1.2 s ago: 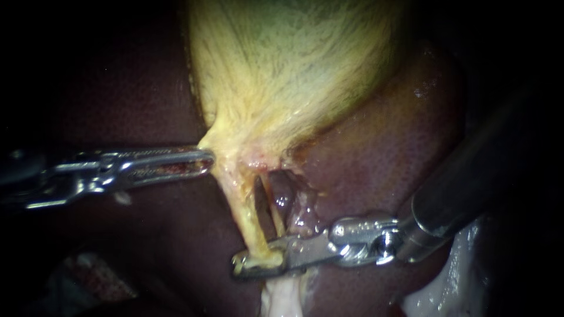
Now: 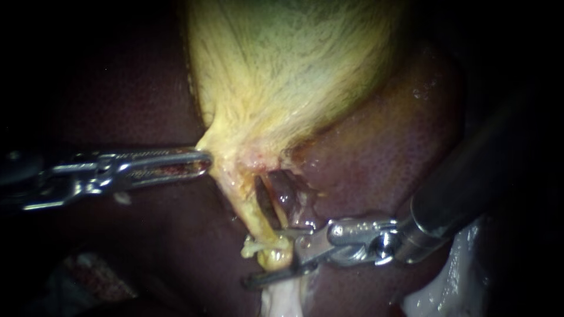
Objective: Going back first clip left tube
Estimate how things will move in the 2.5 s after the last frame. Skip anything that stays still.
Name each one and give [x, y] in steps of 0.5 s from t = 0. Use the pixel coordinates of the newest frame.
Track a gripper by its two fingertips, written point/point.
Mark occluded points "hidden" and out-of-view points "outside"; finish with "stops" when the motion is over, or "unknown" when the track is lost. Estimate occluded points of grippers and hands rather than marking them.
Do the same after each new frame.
left gripper: [211, 157]/[211, 166] [211, 157]/[210, 166] [210, 157]/[209, 166] [211, 159]/[210, 168] [214, 161]/[213, 170] [245, 161]/[244, 171]
right gripper: [249, 233]/[244, 284] [265, 225]/[260, 276] [280, 216]/[277, 269] [309, 195]/[305, 249] [344, 176]/[342, 233] [345, 180]/[344, 238]

